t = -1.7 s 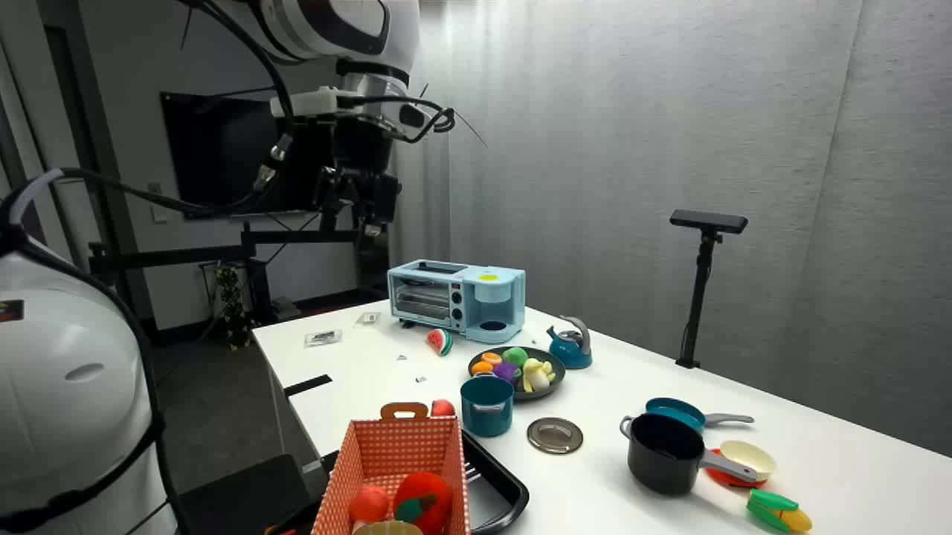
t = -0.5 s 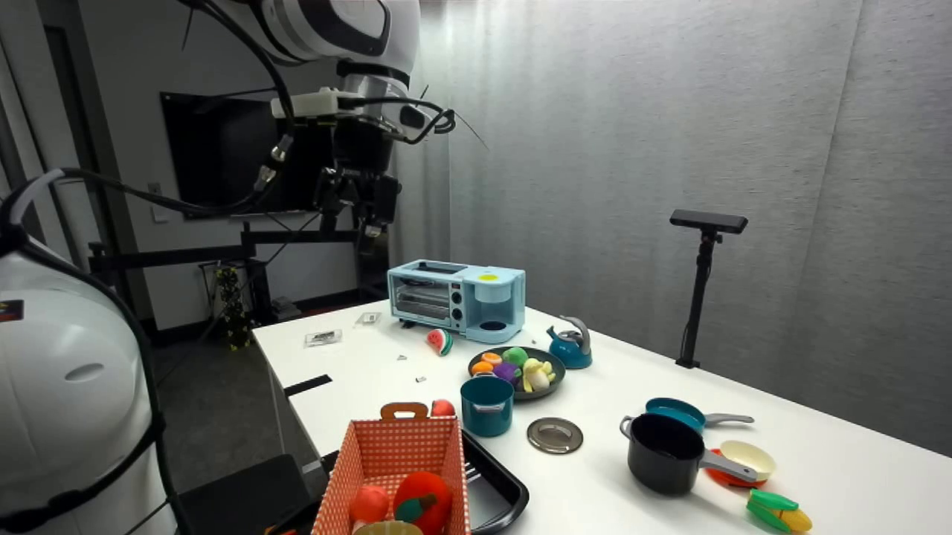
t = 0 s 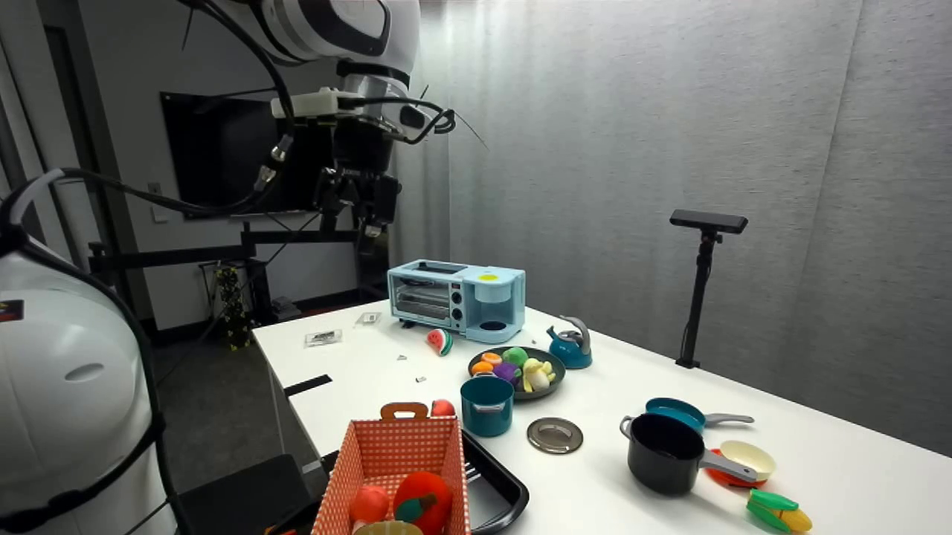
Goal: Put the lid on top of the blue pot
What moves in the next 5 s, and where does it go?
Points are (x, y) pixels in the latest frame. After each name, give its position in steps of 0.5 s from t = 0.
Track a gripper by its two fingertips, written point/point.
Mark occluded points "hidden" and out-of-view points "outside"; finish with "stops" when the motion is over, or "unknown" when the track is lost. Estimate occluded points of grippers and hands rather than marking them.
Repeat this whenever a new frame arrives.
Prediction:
gripper: (362, 252)/(327, 241) (362, 252)/(327, 240) (362, 252)/(327, 240) (362, 252)/(327, 240) (362, 254)/(328, 243) (373, 266)/(337, 256) (405, 282)/(367, 275) (439, 297)/(398, 293) (474, 301)/(432, 300) (500, 298)/(459, 300) (506, 300)/(466, 303)

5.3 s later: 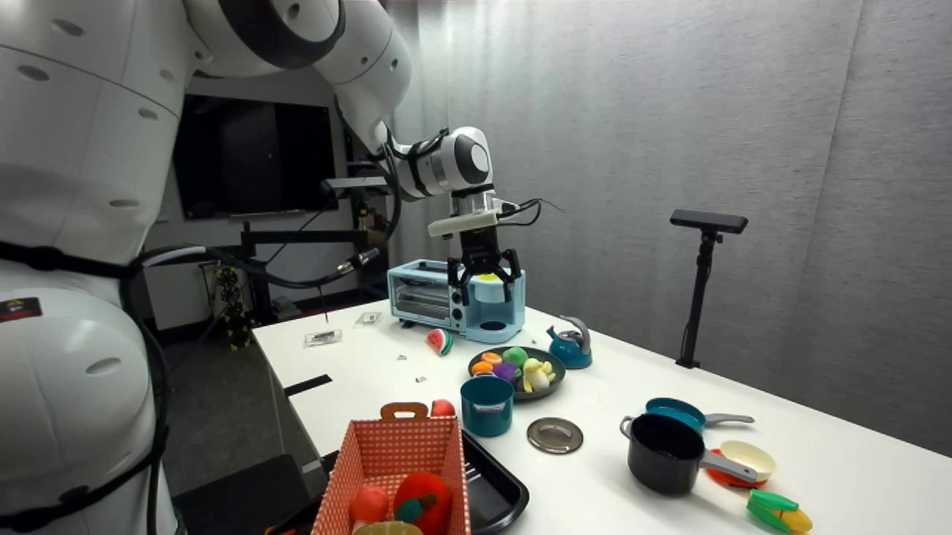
gripper: (507, 302)/(468, 305) (531, 307)/(492, 310) (569, 312)/(531, 312) (599, 315)/(567, 311) (593, 321)/(575, 309) (586, 337)/(581, 317) (559, 360)/(564, 337) (555, 374)/(564, 350) (554, 385)/(565, 360) (559, 390)/(571, 365) (560, 391)/(572, 365)

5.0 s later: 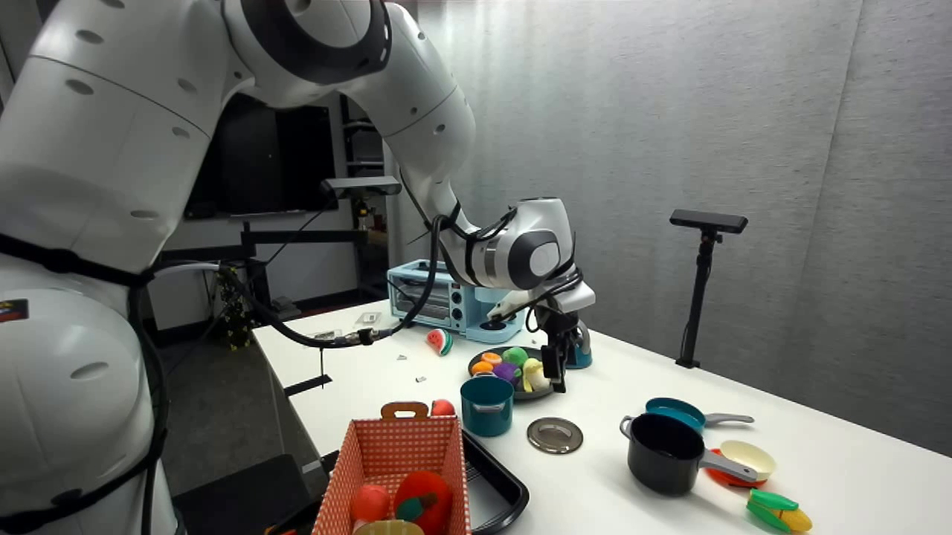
gripper: (560, 391)/(572, 365) (563, 401)/(571, 375) (567, 411)/(572, 385) (558, 412)/(562, 387) (557, 423)/(560, 398) (552, 432)/(556, 408) (550, 438)/(553, 419) (552, 434)/(553, 429) (554, 434)/(554, 431) (553, 428)/(553, 424) (545, 413)/(545, 410)

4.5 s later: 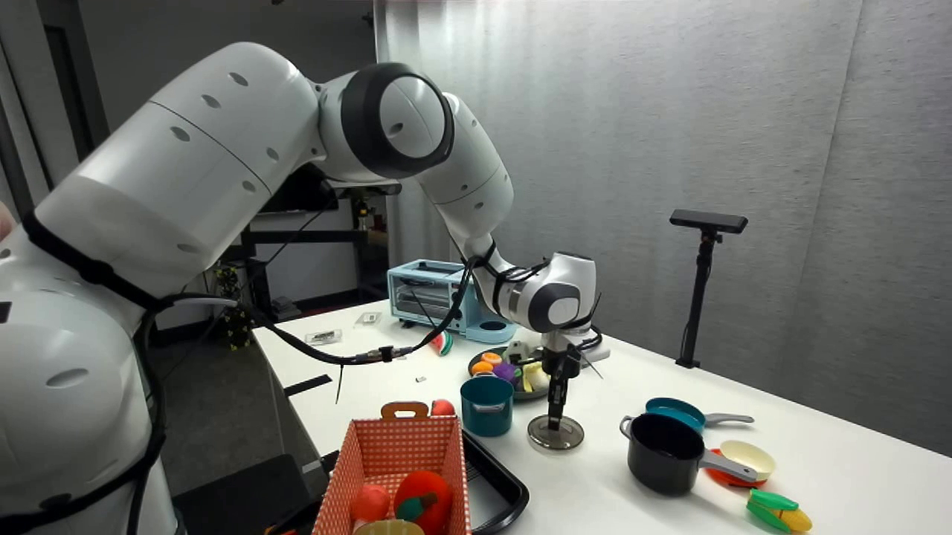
round metal pot lid: (556, 432) (552, 419) (548, 405) (544, 392) (532, 389) (519, 386) (506, 384) (496, 385) (487, 387) stops
gripper: (553, 429)/(553, 425) (545, 414)/(546, 411) (544, 398)/(545, 395) (542, 388)/(543, 385) (529, 385)/(530, 383) (518, 381)/(518, 378) (505, 377)/(506, 375) (495, 379)/(495, 377) (485, 382)/(486, 380) stops

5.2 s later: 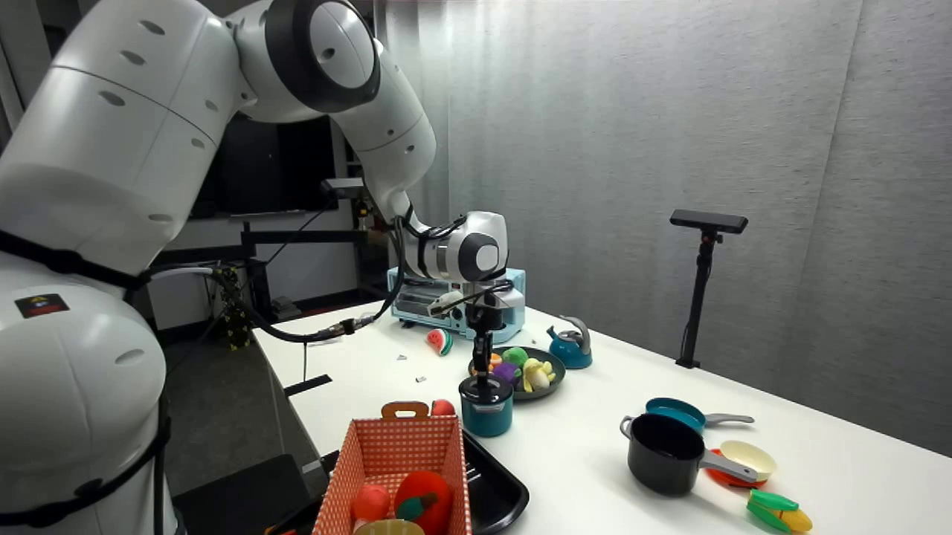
gripper: (482, 384)/(483, 382) (483, 392)/(486, 383) (482, 397)/(488, 380) (481, 397)/(488, 380) (479, 393)/(485, 376) (472, 382)/(479, 366) (459, 382)/(471, 366) (444, 394)/(466, 374) (444, 399)/(471, 377) (464, 380)/(495, 353) (472, 366)/(504, 338)

